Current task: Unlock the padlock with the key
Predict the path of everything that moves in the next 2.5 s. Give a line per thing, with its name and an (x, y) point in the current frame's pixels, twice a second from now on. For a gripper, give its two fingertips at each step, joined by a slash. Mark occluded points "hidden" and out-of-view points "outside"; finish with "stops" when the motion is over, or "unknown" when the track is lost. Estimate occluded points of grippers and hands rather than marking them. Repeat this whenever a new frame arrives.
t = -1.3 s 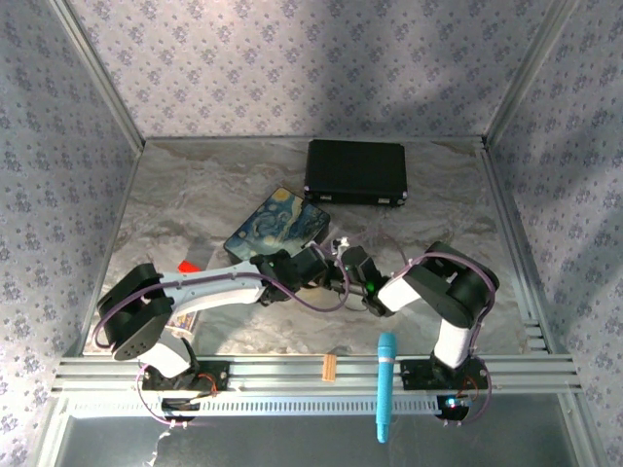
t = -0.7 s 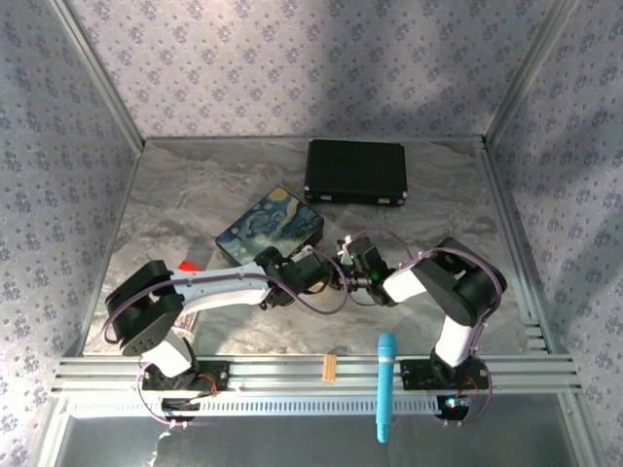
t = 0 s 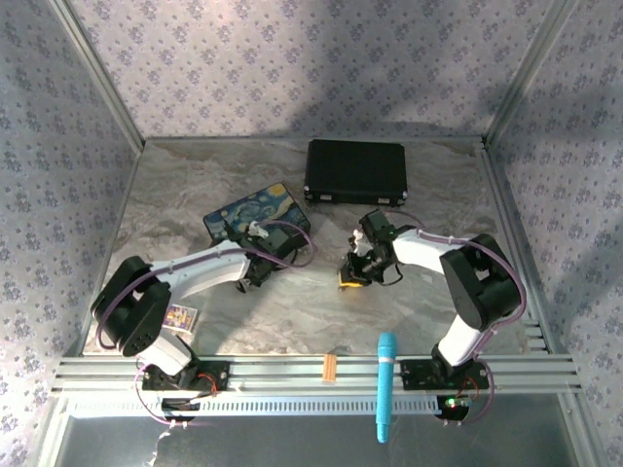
robot's left gripper: (215, 252)/(246, 267) (195, 243)/(228, 253) (190, 241)/(225, 247) (187, 244)/(225, 238) (164, 247)/(201, 239) (159, 241)/(193, 232)
robot's right gripper: (343, 282)/(346, 283) (352, 287)/(360, 288) (352, 285)/(370, 286) (369, 234)/(404, 234) (417, 239)/(453, 241) (422, 228)/(455, 232)

